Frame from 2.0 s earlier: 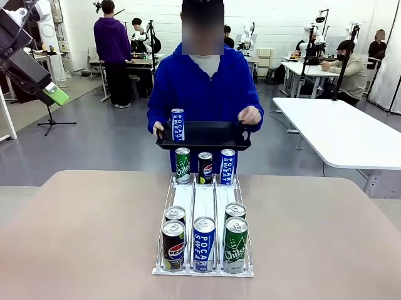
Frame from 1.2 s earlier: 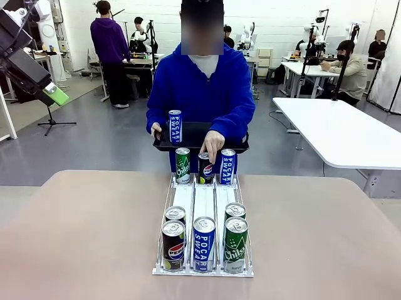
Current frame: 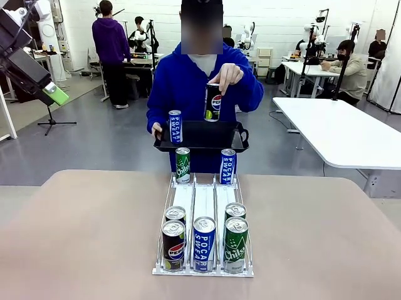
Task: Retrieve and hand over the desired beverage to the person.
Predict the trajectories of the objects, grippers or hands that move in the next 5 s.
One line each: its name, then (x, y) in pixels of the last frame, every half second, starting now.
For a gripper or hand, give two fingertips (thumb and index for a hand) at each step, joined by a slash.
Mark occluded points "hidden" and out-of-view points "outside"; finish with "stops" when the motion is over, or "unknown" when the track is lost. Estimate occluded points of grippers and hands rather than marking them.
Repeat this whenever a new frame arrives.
black serving tray: (201, 136) (201, 137) (200, 137) (201, 137) (201, 137) (201, 137) (201, 137) (204, 136) (210, 136) stops
blue Pocari Sweat can: (175, 127) (175, 128) (175, 129) (175, 129) (175, 129) (176, 128) (176, 128) (179, 126) (184, 126) stops
black Pepsi can: (213, 102) (210, 123) (207, 145) (204, 167) stops
hand on the left: (161, 131)/(157, 139) (161, 131)/(156, 139) (160, 132)/(156, 140) (160, 132)/(156, 141) (160, 132)/(156, 140) (160, 132)/(156, 140) (160, 132)/(156, 140) (164, 130)/(159, 138) (169, 131)/(165, 139) outside outside
hand on the right: (209, 82)/(221, 91) (205, 105)/(217, 114) (202, 128)/(213, 138) (201, 150)/(213, 159) (213, 144)/(223, 154) (225, 138)/(233, 149) (237, 133)/(243, 144) (244, 127)/(251, 141) (249, 126)/(256, 141) stops
robot's left gripper: (65, 104)/(56, 105) (65, 104)/(56, 105) (70, 108)/(59, 108) (139, 168)/(112, 156) (139, 168)/(112, 156) (162, 185)/(130, 174) (140, 166)/(113, 155) (140, 167)/(113, 155) (170, 191)/(132, 191) (177, 209)/(139, 210) (178, 206)/(140, 208)

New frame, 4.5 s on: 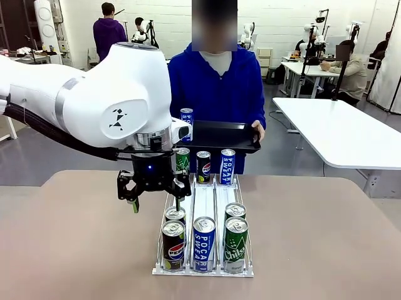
black serving tray: (212, 136) (212, 136) (212, 135) (212, 135) (212, 134) (212, 135) (212, 135) (213, 135) (213, 134) (212, 133) (211, 126)
blue Pocari Sweat can: (187, 125) (186, 125) (186, 124) (186, 123) (186, 123) (186, 123) (187, 124) (187, 124) (187, 123) (186, 122) (184, 117)
black Pepsi can: (174, 246) (174, 246) (174, 246) (174, 246) (173, 246) (172, 245) (171, 245) (170, 245) (168, 231) (164, 208) (186, 172)
black Pepsi can: (176, 230) (176, 230) (176, 230) (176, 230) (176, 230) (176, 230) (176, 230) (176, 230) (175, 236) (174, 245) (173, 245)
hand on the right: (253, 126)/(259, 140) (252, 125)/(259, 140) (252, 124)/(259, 139) (252, 123)/(259, 138) (252, 123)/(259, 138) (252, 123)/(259, 138) (252, 123)/(259, 139) (253, 123)/(260, 139) (253, 122)/(260, 138) (253, 121)/(259, 136) (258, 113)/(263, 129)
robot's left gripper: (177, 209)/(139, 210) (178, 206)/(140, 208) (181, 222)/(143, 220) (185, 226)/(149, 222) (188, 229)/(152, 225) (186, 235)/(151, 229) (182, 236)/(154, 231) (178, 238)/(160, 235) (180, 235)/(158, 233) (178, 196)/(149, 193) (201, 152)/(173, 150)

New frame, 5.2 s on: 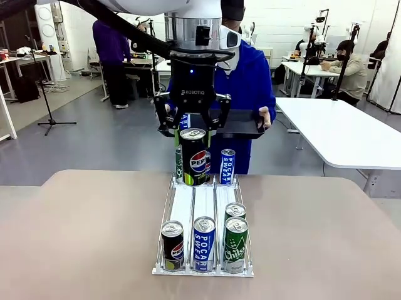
black serving tray: (211, 124) (204, 133) (202, 140) (199, 148) (198, 153) (199, 153) (200, 151) (200, 150) (200, 152) (200, 149) (202, 139)
blue Pocari Sweat can: (183, 116) (175, 119) (170, 127) (164, 135) (161, 139) (163, 137) (165, 135) (165, 134) (165, 136) (165, 133) (168, 124)
black Pepsi can: (194, 157) (195, 158) (195, 158) (195, 158) (200, 150) (210, 138) (215, 140) (213, 144) (212, 147) (212, 145) (214, 134)
hand on the left: (169, 110)/(163, 120) (154, 119)/(153, 132) (147, 125)/(148, 140) (141, 130)/(142, 148) (139, 133)/(139, 153) (141, 132)/(141, 151) (143, 132)/(142, 149) (143, 132)/(143, 148) (143, 133)/(143, 149) (144, 131)/(144, 147) (147, 122)/(147, 137)
hand on the right: (260, 110)/(264, 126) (260, 116)/(262, 135) (257, 123)/(261, 143) (255, 130)/(259, 151) (254, 134)/(260, 156) (256, 134)/(262, 156) (258, 133)/(263, 155) (257, 133)/(263, 154) (256, 134)/(262, 156) (254, 133)/(261, 154) (255, 124)/(261, 144)
robot's left gripper: (205, 146)/(179, 145) (207, 147)/(181, 145) (207, 146)/(181, 145) (207, 147)/(181, 145) (209, 142)/(184, 140) (223, 130)/(203, 127) (224, 129)/(205, 126) (223, 137)/(204, 134) (228, 136)/(198, 132) (227, 137)/(197, 133) (231, 129)/(199, 126)

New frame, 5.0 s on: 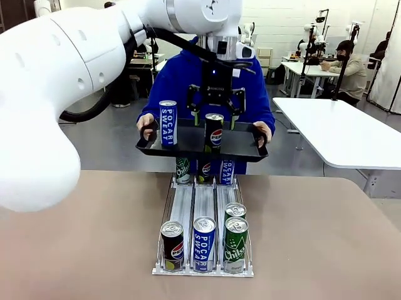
black serving tray: (202, 139) (202, 128) (210, 127) (239, 123) (266, 118) (293, 114) (316, 124) (329, 130) (336, 134) (343, 139) (343, 139)
blue Pocari Sweat can: (168, 124) (173, 113) (184, 114) (215, 112) (259, 111) (304, 109) (328, 118) (342, 125) (350, 130) (358, 135) (359, 135)
black Pepsi can: (214, 134) (213, 122) (221, 121) (253, 116) (281, 111) (310, 106) (327, 113) (338, 119) (346, 124) (353, 129) (353, 129)
hand on the left: (147, 122)/(147, 137) (153, 112)/(154, 125) (164, 115)/(164, 126) (193, 118)/(193, 129) (244, 120)/(243, 129) (294, 121)/(293, 129) (325, 133)/(323, 141) (343, 141)/(341, 149) (352, 145)/(349, 153) (360, 150)/(358, 157) (360, 150)/(358, 157)
hand on the right: (255, 124)/(261, 144) (251, 117)/(256, 132) (252, 118)/(256, 130) (268, 112)/(276, 124) (275, 107)/(283, 113) (283, 102)/(289, 103) (296, 110)/(301, 112) (306, 116)/(310, 117) (313, 120)/(317, 121) (320, 123)/(324, 124) (320, 122)/(324, 124)
robot's left gripper: (231, 129)/(199, 126) (223, 91)/(189, 89) (201, 98)/(167, 89) (150, 138)/(120, 120) (118, 154)/(84, 143) (114, 140)/(77, 134) (117, 141)/(80, 135) (115, 141)/(79, 135) (108, 141)/(74, 134) (108, 141)/(74, 134) (105, 140)/(73, 133)

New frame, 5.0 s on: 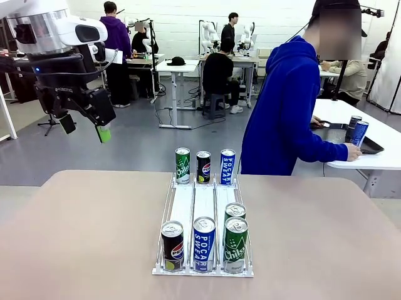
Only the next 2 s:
robot's left gripper: (105, 140)/(73, 133) (108, 141)/(75, 134) (83, 111)/(63, 106) (13, 92)/(11, 96) (4, 112)/(6, 112)

